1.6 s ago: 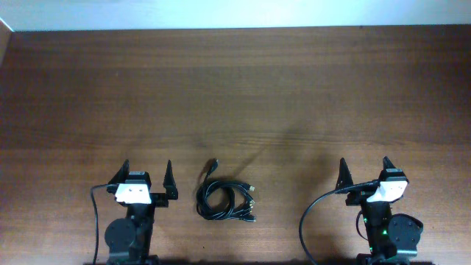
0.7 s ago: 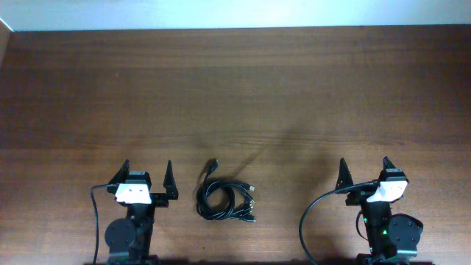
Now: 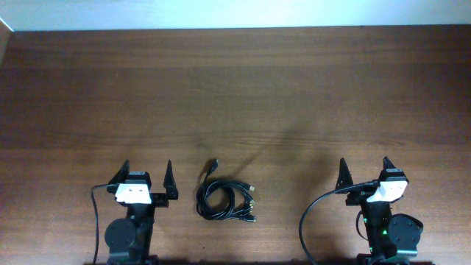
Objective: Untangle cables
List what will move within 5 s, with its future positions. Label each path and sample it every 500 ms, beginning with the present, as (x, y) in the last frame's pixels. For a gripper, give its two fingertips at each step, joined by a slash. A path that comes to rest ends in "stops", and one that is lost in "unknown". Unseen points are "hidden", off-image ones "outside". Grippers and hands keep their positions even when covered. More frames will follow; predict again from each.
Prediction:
robot's left gripper: (130, 161)/(169, 161) (130, 161)/(169, 161) (130, 161)/(169, 161) (130, 161)/(169, 161) (136, 162)/(174, 165) (139, 171)/(178, 177) (145, 171)/(182, 174) (170, 179)/(204, 186) (180, 184)/(212, 195) (183, 182)/(215, 192) (187, 181)/(218, 190)

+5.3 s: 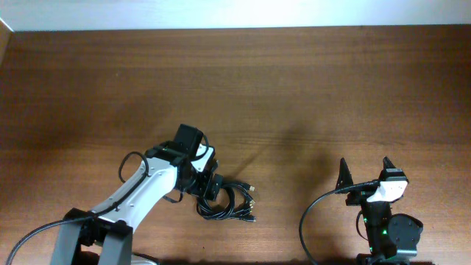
black cable bundle: (223, 197) (223, 197) (219, 194) (221, 184) (235, 146) (231, 133) (241, 135) (253, 137) (255, 137) stops
robot's left gripper: (187, 185)/(218, 193) (188, 188)/(216, 196) (199, 191)/(201, 191) (201, 184)/(203, 184) (215, 141)/(217, 141) (207, 132)/(209, 132) (211, 134)/(213, 134) (233, 137)/(234, 137) (239, 139)/(240, 139) (239, 138)/(241, 138) (236, 136)/(237, 136)
robot's right gripper: (343, 159)/(382, 158) (343, 159)/(382, 158) (343, 159)/(382, 158) (343, 159)/(382, 158) (343, 159)/(382, 158) (343, 159)/(382, 158) (336, 161)/(374, 157) (328, 175)/(355, 167) (313, 166)/(336, 174) (278, 156)/(293, 160) (259, 157)/(278, 150)

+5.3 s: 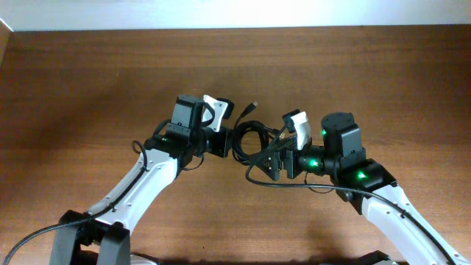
black cable bundle: (257, 141) (262, 142) (266, 144) (266, 145) (266, 147) (269, 152) (277, 152) (288, 141) (284, 131) (282, 132) (281, 133)
robot's left gripper: (238, 136)/(239, 137) (245, 139)/(246, 140) (249, 141)/(250, 141) (249, 141)/(250, 141) (250, 144)/(251, 144) (253, 148)/(255, 148) (233, 153)/(257, 156) (231, 158)/(259, 170) (246, 165)/(279, 161) (254, 156)/(283, 143) (262, 147)/(269, 144)
robot's right gripper: (251, 158)/(271, 146) (256, 151)/(280, 142) (259, 148)/(280, 141) (272, 144)/(273, 144) (267, 150)/(273, 148) (268, 153)/(268, 153) (270, 157)/(271, 157) (287, 138)/(287, 138) (283, 129)/(284, 129) (283, 132)/(283, 132) (282, 133)/(283, 133)

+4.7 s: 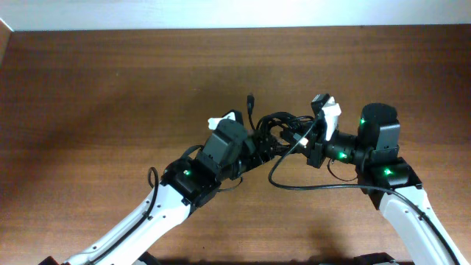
black cable bundle: (282, 132) (280, 134) (281, 133) (281, 136) (280, 139) (284, 143) (288, 145) (287, 140) stops
robot's left gripper: (255, 152)/(276, 141) (262, 147)/(269, 144) (268, 143)/(268, 143) (270, 145)/(270, 145) (266, 151)/(266, 151) (273, 166)/(273, 166) (262, 151)/(262, 151) (240, 139)/(252, 152) (235, 156)/(254, 162) (260, 155)/(280, 157) (272, 149)/(281, 147)
robot's right gripper: (283, 132)/(283, 132) (282, 134)/(282, 134) (281, 135)/(281, 135) (281, 136)/(281, 136) (281, 138)/(281, 138) (287, 143)/(287, 143) (287, 143)/(287, 143) (293, 137)/(293, 136) stops

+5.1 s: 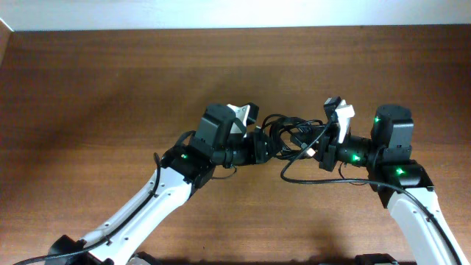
black cable bundle: (288, 137) (288, 136) (286, 141) (282, 143) (281, 144) (281, 145) (281, 145) (282, 144) stops
robot's left gripper: (274, 148)/(281, 147) (278, 148)/(279, 148) (268, 157)/(268, 157) (243, 155)/(243, 155) (237, 160)/(237, 160) (232, 158)/(232, 158) (227, 153)/(227, 153) (226, 148)/(226, 148) (225, 150)/(225, 150) (209, 135)/(235, 167) (224, 140)/(253, 150)

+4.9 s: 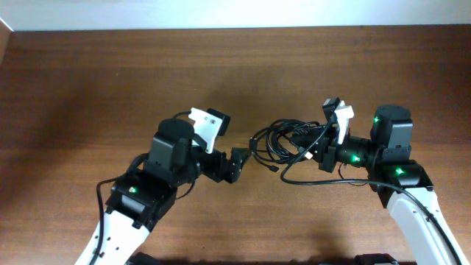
black cable bundle: (284, 142) (284, 142) (284, 142) (284, 141) (285, 141) (286, 141) (285, 142) (285, 143) (285, 145) (283, 148) (280, 151)
robot's left gripper: (220, 136)/(251, 151) (252, 158)/(263, 159) (262, 149)/(283, 154) (273, 146)/(285, 147) (279, 146)/(280, 146) (281, 150)/(281, 150) (279, 152)/(282, 152) (276, 154)/(282, 155) (278, 154)/(278, 154) (264, 161)/(264, 161) (255, 171)/(255, 171)

